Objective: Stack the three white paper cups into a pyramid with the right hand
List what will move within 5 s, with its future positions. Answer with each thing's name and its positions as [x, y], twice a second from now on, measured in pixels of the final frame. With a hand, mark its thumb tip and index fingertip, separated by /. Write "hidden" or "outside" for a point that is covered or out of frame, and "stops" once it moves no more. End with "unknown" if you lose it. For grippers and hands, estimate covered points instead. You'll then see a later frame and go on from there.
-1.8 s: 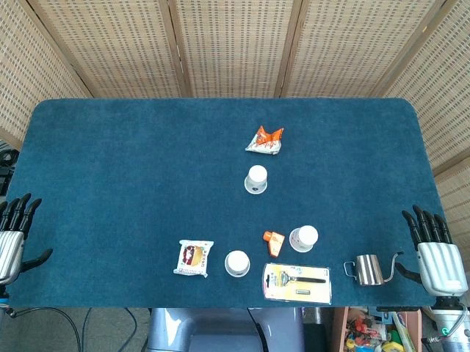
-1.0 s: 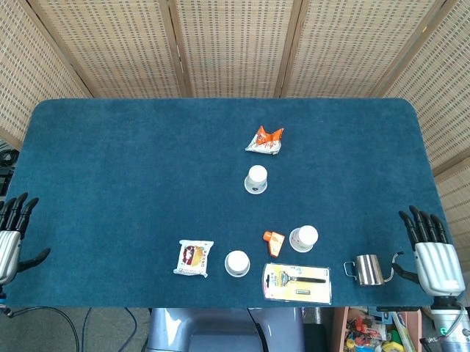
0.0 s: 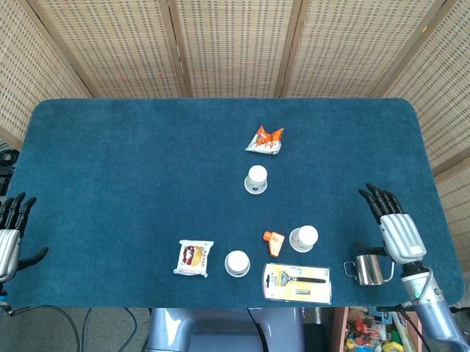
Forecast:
left robot hand: [48, 248]/[36, 197] [51, 249]/[39, 198] [52, 249]/[40, 198] [51, 248]/[39, 197] [52, 248]/[41, 197] [55, 249]/[43, 198] [54, 249]/[43, 198] [56, 250]/[46, 199] stops
right robot hand: [356, 245]/[359, 191] [317, 267]/[307, 225] [282, 272]/[269, 232] [261, 279]/[245, 240] [244, 285]/[228, 247] [235, 284]/[220, 247] [231, 282]/[218, 247] [233, 278]/[221, 244] [236, 275]/[226, 245] [238, 274]/[230, 248] [238, 274]/[232, 250]

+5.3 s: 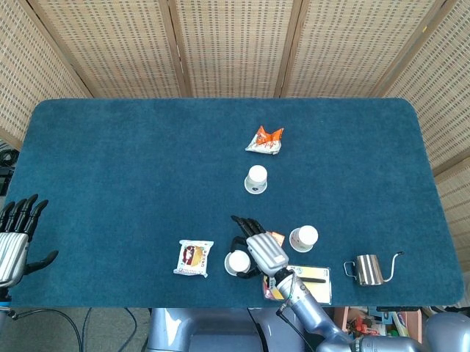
white paper cup: [237, 263] [241, 243] [251, 217] [260, 195] [280, 181] [288, 181] [285, 180] [282, 179] stops
left robot hand: [58, 251]/[48, 200] [57, 251]/[46, 200] [57, 251]/[46, 200] [57, 250]/[47, 199] [59, 249]/[51, 199] [62, 250]/[55, 200] [63, 251]/[57, 201] [64, 250]/[58, 201] [67, 252]/[63, 202] [66, 252]/[61, 202] [71, 256]/[69, 206]
right robot hand: [237, 274]/[232, 250] [241, 257]/[237, 233] [250, 231]/[246, 206] [257, 208]/[254, 183] [277, 191]/[276, 168] [283, 189]/[284, 167] [281, 187]/[283, 166] [277, 186]/[281, 162] [276, 190]/[284, 145] [291, 194]/[297, 146] [318, 221]/[318, 178]

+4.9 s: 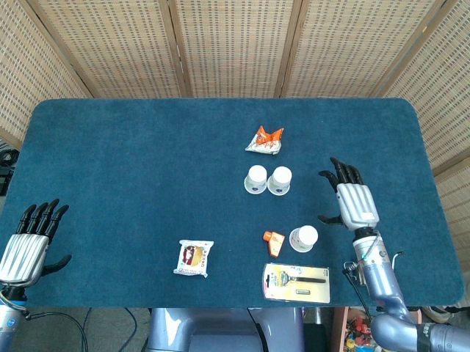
white paper cup: [303, 238] [303, 238] [303, 238] [303, 238] [303, 238] [305, 238] [303, 233] [286, 210] [271, 190] [266, 176] [271, 169]
right robot hand: [319, 217]/[319, 173] [316, 245]/[312, 207] [311, 252]/[305, 213] [311, 252]/[306, 216] [307, 252]/[302, 222] [305, 249]/[303, 224] [302, 244]/[300, 221] [288, 222]/[283, 199] [272, 202]/[267, 179] [264, 188]/[259, 165] [269, 180]/[264, 156]

